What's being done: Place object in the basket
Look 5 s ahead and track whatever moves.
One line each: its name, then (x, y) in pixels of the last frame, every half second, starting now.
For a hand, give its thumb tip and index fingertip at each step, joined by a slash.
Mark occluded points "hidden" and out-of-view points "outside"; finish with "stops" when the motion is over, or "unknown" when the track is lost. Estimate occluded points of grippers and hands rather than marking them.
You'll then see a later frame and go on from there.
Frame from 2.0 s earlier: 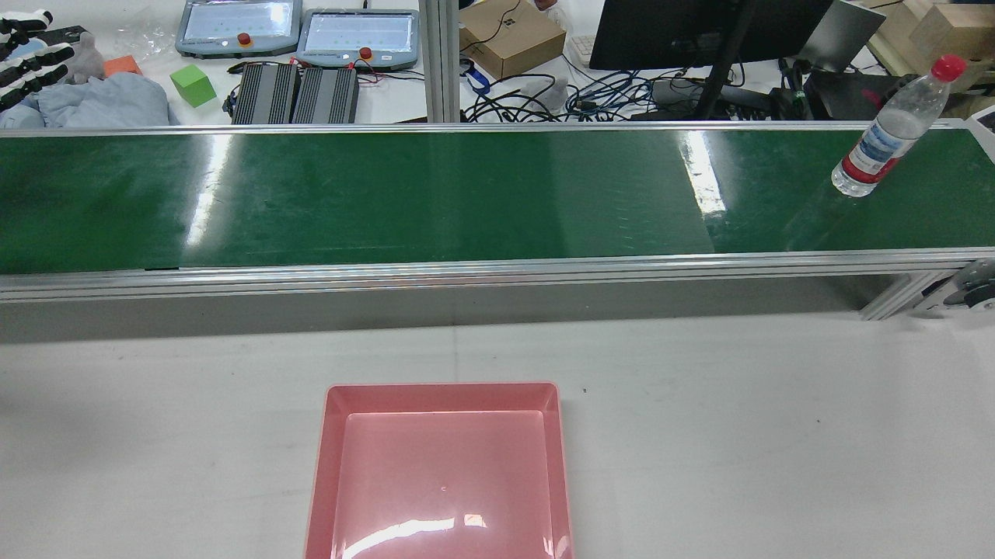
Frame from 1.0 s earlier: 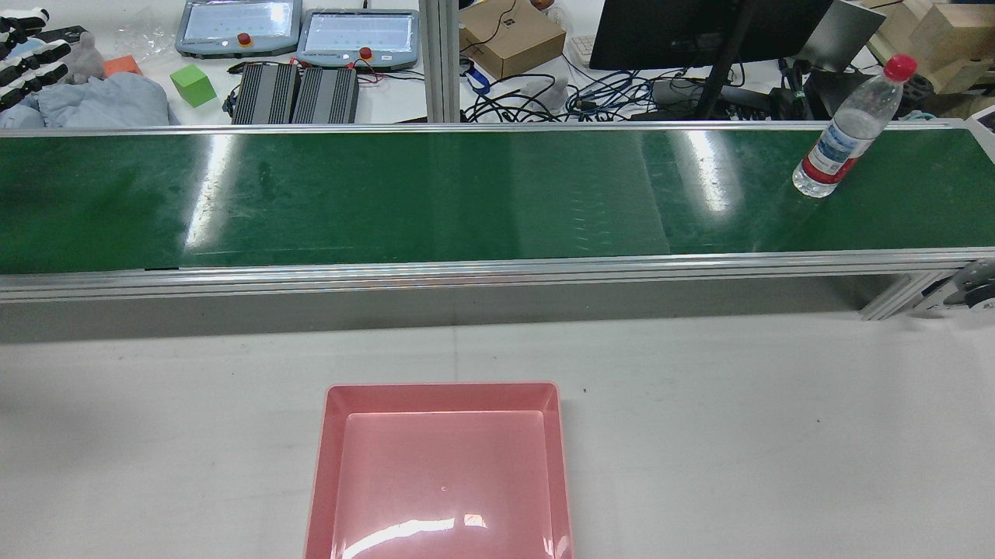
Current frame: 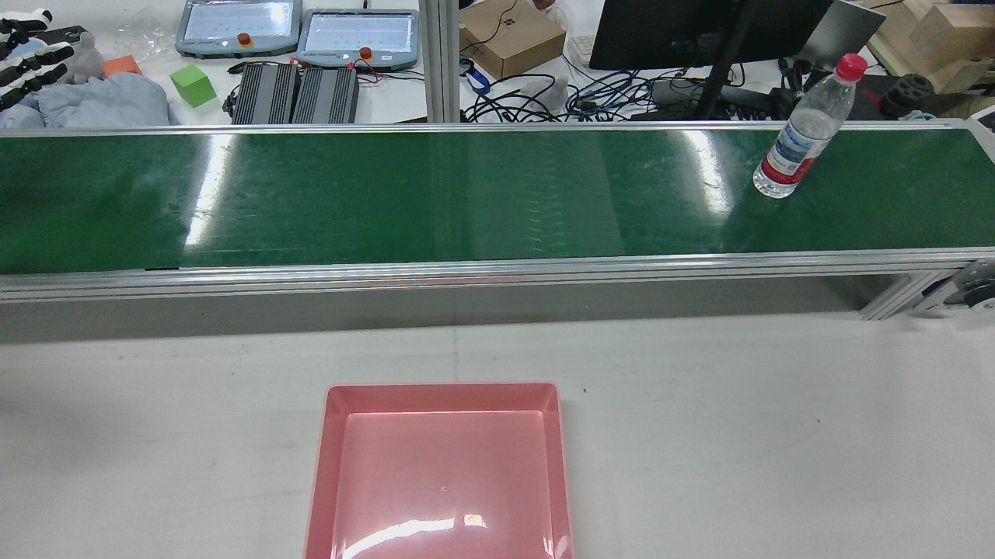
clear plastic bottle with red cap: (804, 132) (781, 132) (758, 132) (736, 132) (713, 132) (688, 132) (665, 132) (642, 132) (618, 132) (594, 132) (570, 132)

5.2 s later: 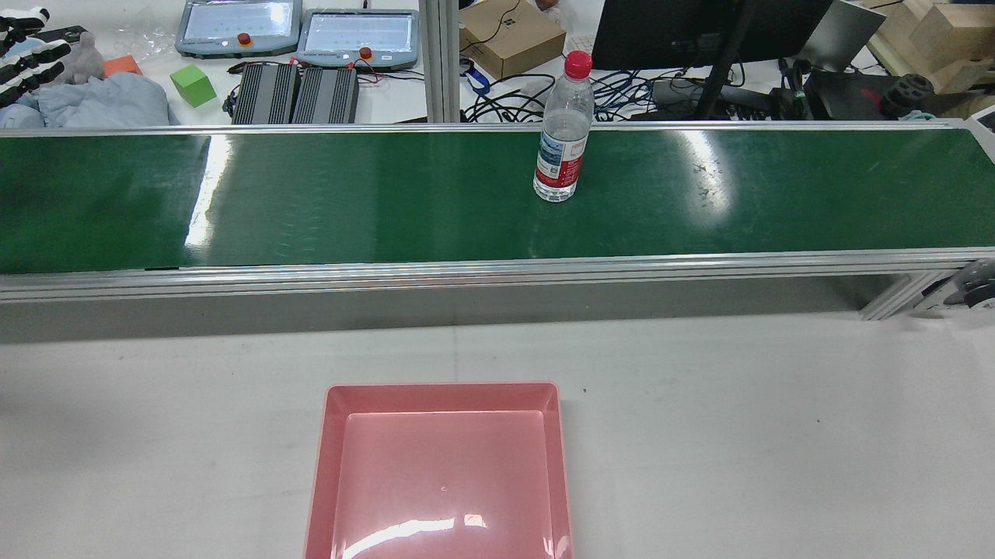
clear plastic bottle with red cap: (563, 132) (538, 132) (514, 132) (490, 132) (465, 132) (438, 132) (410, 132) (385, 132) (359, 132) (333, 132) (306, 132)
left robot hand: (0, 116)/(47, 14) (0, 115)/(45, 12) (0, 117)/(48, 15) (1, 118)/(51, 15) (39, 112)/(89, 12) (106, 116)/(145, 17) (161, 139)/(182, 33) (169, 147)/(195, 39) (175, 155)/(208, 43) (190, 156)/(222, 46) (206, 156)/(237, 48)

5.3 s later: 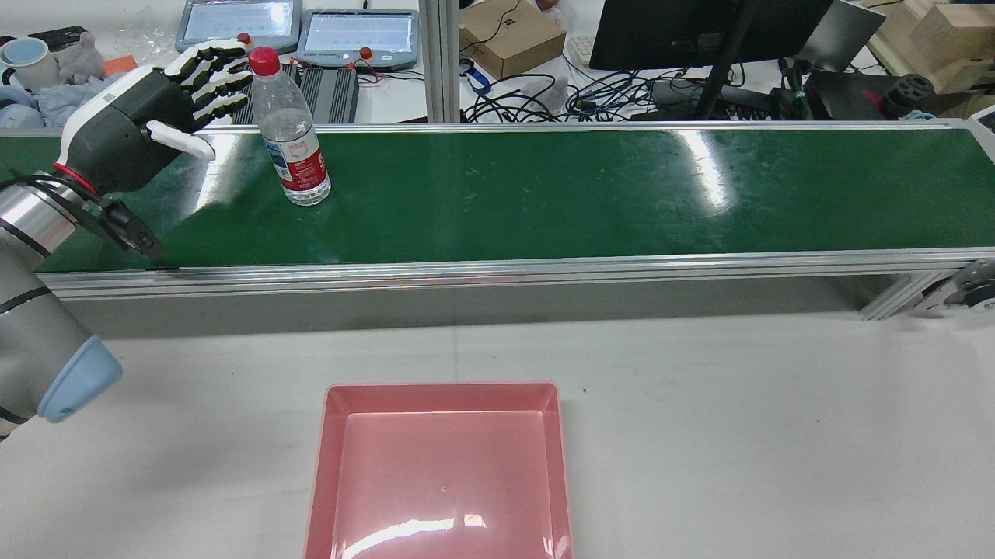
clear plastic bottle with red cap: (291, 132) (266, 132) (245, 132) (235, 127) (236, 116) (247, 123) (294, 198) (342, 272) (361, 319) (354, 366) (482, 475)
pink plastic basket: (440, 488) (440, 488) (440, 488) (440, 488) (440, 488) (440, 488) (440, 488) (440, 488) (440, 488) (436, 487) (417, 486)
left robot hand: (215, 157)/(246, 50) (228, 154)/(258, 44) (239, 161)/(271, 55) (246, 161)/(279, 64) (250, 153)/(279, 70) (264, 169)/(291, 87) (315, 271)/(343, 146) (365, 372)/(394, 205) (381, 422)/(429, 232) (330, 388)/(437, 212) (313, 384)/(416, 167)

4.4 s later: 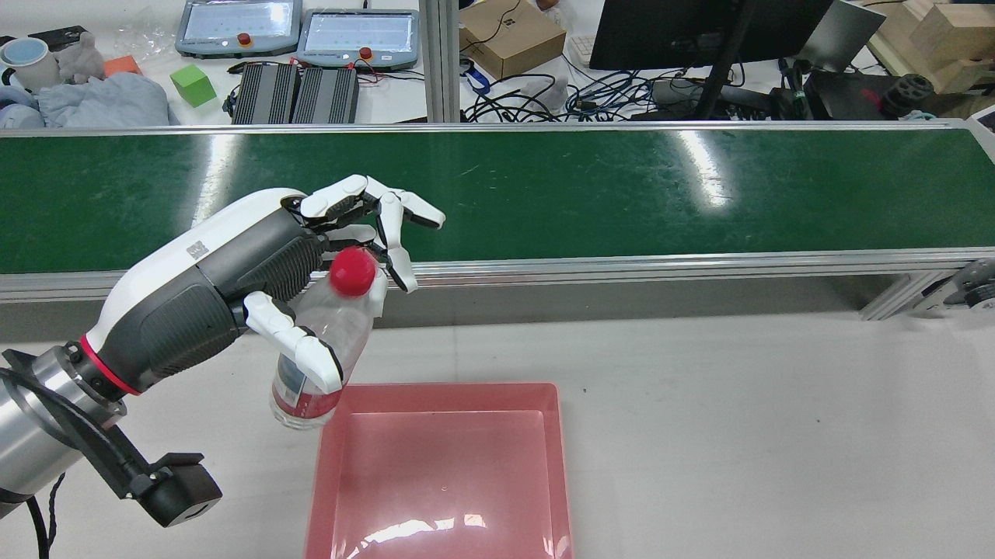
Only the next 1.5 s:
clear plastic bottle with red cap: (325, 342) (482, 474) (477, 477) (470, 478)
pink plastic basket: (440, 488) (417, 486) stops
left robot hand: (334, 388)/(441, 222) (313, 385)/(417, 167) (315, 381)/(413, 170) (318, 377)/(408, 173)

